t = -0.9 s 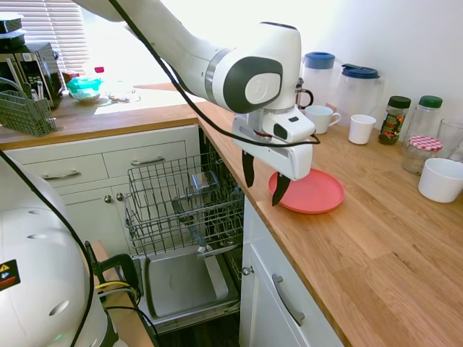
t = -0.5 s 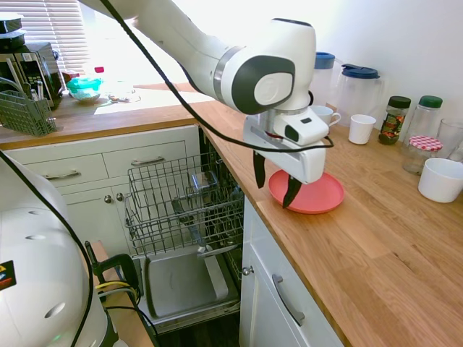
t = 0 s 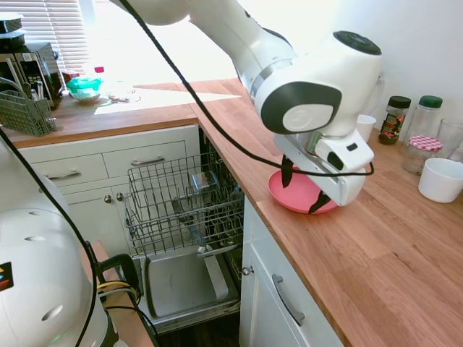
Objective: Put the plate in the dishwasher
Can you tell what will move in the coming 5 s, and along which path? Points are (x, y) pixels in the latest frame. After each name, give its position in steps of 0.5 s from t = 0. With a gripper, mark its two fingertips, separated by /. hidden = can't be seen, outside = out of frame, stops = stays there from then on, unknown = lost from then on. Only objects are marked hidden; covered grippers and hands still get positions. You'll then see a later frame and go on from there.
red plate: (307, 190) (307, 190) (306, 190) (304, 189) (299, 184) (278, 165) (233, 116) (188, 113) (154, 143) (162, 165) (158, 187)
gripper: (314, 213)/(290, 188) (318, 220)/(298, 193) (319, 222)/(303, 195) (317, 218)/(308, 204) (319, 213)/(317, 210) (303, 177)/(303, 177) (257, 114)/(257, 114) (212, 99)/(212, 99) (166, 120)/(166, 120) (166, 145)/(166, 145) (156, 167)/(156, 167)

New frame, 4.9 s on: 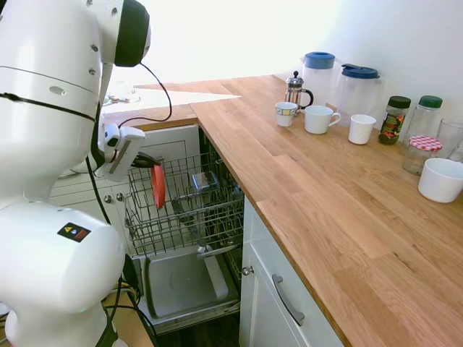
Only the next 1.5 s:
red plate: (158, 186) (158, 189) (156, 194) (151, 195)
gripper: (159, 165)/(159, 165) (159, 169)/(159, 169) (152, 181)/(152, 181) (139, 174)/(133, 179)

